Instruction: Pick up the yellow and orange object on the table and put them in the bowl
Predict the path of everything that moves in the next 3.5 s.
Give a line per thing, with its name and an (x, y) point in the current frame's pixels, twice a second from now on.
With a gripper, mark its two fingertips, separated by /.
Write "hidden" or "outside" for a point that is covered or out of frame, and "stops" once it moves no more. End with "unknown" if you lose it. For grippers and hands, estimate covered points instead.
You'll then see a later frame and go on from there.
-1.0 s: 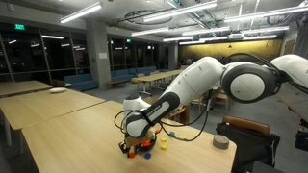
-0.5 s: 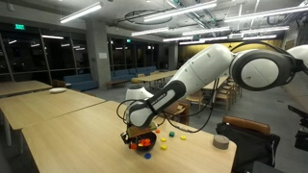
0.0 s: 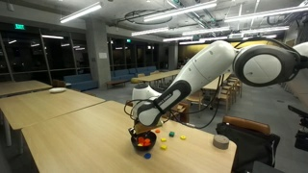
gripper: (144, 139)/(138, 141) (147, 141)/(141, 143) (147, 142)/(141, 144) (148, 139)/(139, 142) (152, 139)/(139, 144) (157, 129)/(144, 134) (179, 126)/(166, 133) (205, 126)/(194, 133)

